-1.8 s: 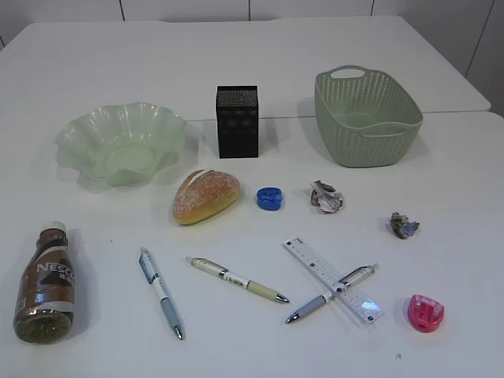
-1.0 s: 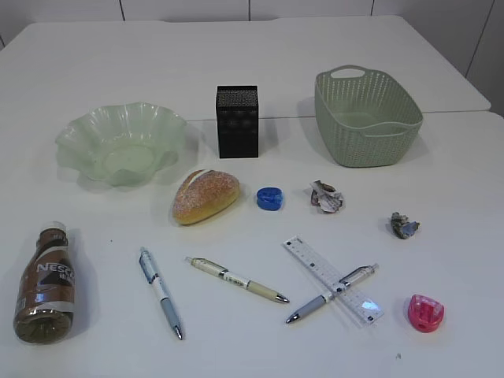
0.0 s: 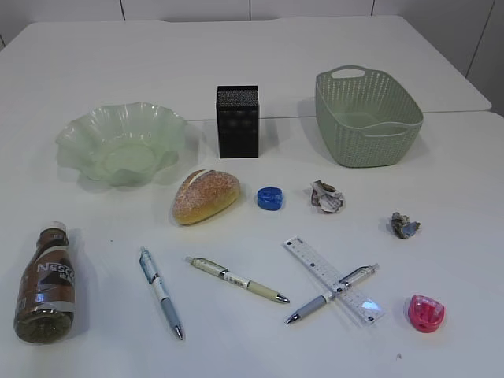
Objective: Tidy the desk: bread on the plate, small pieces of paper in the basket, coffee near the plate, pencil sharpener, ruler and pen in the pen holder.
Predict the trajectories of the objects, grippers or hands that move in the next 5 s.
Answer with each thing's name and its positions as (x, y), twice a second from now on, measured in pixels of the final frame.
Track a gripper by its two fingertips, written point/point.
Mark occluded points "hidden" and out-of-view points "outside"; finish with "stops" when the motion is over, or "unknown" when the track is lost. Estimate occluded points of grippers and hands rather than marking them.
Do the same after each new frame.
sugared bread roll: (206, 196) (206, 196) (206, 196) (206, 196) (206, 196) (206, 196) (206, 196) (206, 196) (206, 196) (206, 192) (210, 173)
robot's left gripper: outside outside outside outside (109, 87)/(150, 107) (159, 118)/(194, 140) (186, 141)/(218, 161) (193, 169)/(224, 188) (198, 169)/(229, 187) (200, 186)/(229, 205) (206, 193)/(223, 204)
robot's right gripper: outside outside outside (473, 154)/outside (488, 153)/outside (484, 152)/outside (482, 150)/outside stops

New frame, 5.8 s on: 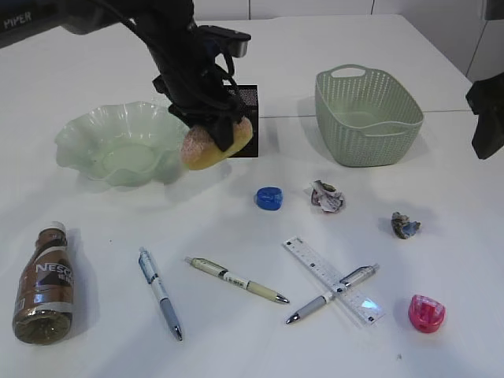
sugared bread roll: (217, 143) (173, 123) (109, 109) (112, 124) (115, 138) (118, 150) (122, 151) stops
robot's left gripper: (214, 137)/(230, 144) (169, 110)/(186, 119) (102, 102)/(121, 108) (93, 120)/(112, 122) (112, 147)/(129, 149) (107, 146)/(139, 149) (102, 135)/(138, 138) (76, 88)/(116, 90) outside outside/(2, 22) outside
robot's right gripper: (481, 151)/outside (482, 156)/outside (482, 156)/outside (482, 156)/outside (482, 156)/outside (482, 156)/outside (482, 156)/outside (480, 157)/outside (473, 158)/outside (446, 180)/(494, 176) (405, 202)/(447, 199)

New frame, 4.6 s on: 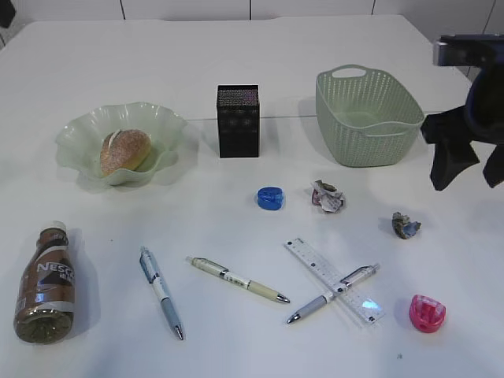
robot's right gripper: (437, 185)/(484, 182) (403, 205)/(444, 202) (387, 210)/(425, 206) (390, 222)/(427, 217) (393, 228)/(429, 222) (390, 223)/(426, 218) (390, 222)/(426, 217) (389, 229)/(425, 224) (400, 228)/(414, 225) (404, 226)/(410, 225) (412, 229)/(414, 228)

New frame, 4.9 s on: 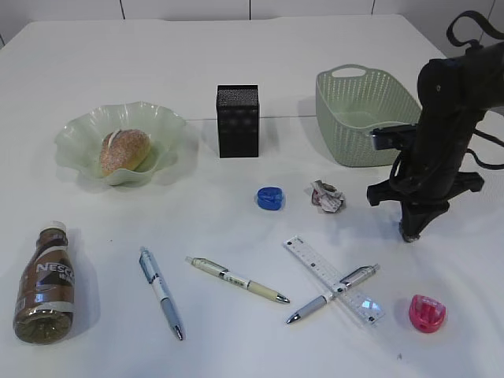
small blue-grey crumpled paper: (409, 231) (404, 210) (388, 155) (377, 108) (369, 83) (367, 96) hidden hidden hidden hidden hidden
robot's right gripper: (410, 230)/(412, 230) (406, 211)/(408, 211) (388, 153)/(390, 153) (380, 81)/(382, 81) (370, 83)/(371, 83) (368, 101)/(370, 101) (352, 98)/(382, 95) (363, 93)/(399, 90) (354, 78)/(391, 79) (334, 133)/(371, 133) (313, 164)/(347, 154)

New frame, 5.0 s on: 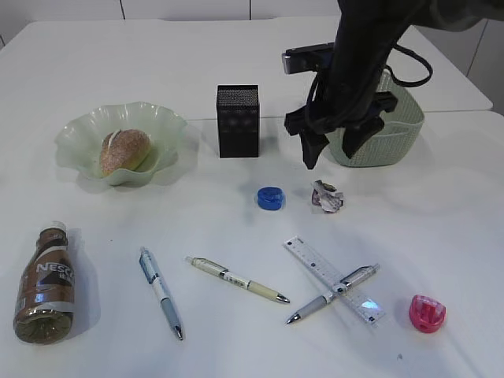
whitish crumpled paper: (328, 197) (328, 197) (328, 197) (328, 197) (329, 197) (331, 198) (330, 193) (324, 153) (329, 109) (376, 86) (380, 98)
robot's right gripper: (309, 162)/(344, 153) (314, 187)/(346, 175) (308, 184)/(338, 172) (310, 183)/(340, 170) (313, 203)/(342, 190) (323, 198)/(331, 195) (332, 197)/(333, 197) (301, 161)/(302, 161) (301, 103)/(302, 102) (378, 84)/(379, 84) (378, 95)/(382, 95)

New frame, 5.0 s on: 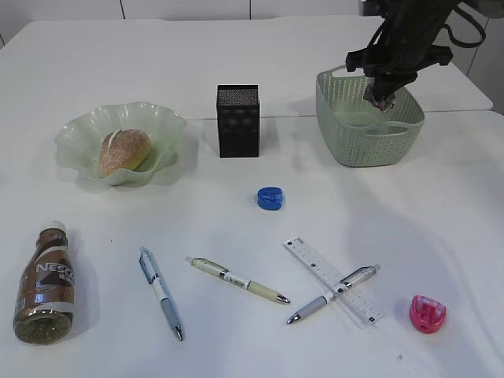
whitish crumpled paper: (380, 98) (382, 133) stops
robot's left gripper: outside outside outside outside outside outside/(34, 196) (0, 235)/(52, 229) (8, 257)/(59, 252) (21, 280)/(70, 274) (27, 286)/(70, 281) (31, 285)/(58, 282)
robot's right gripper: (378, 95)/(382, 95) (363, 95)/(395, 92) (370, 87)/(405, 84) (417, 89)/(460, 85) (484, 105)/outside (472, 104)/outside (467, 103)/outside stops

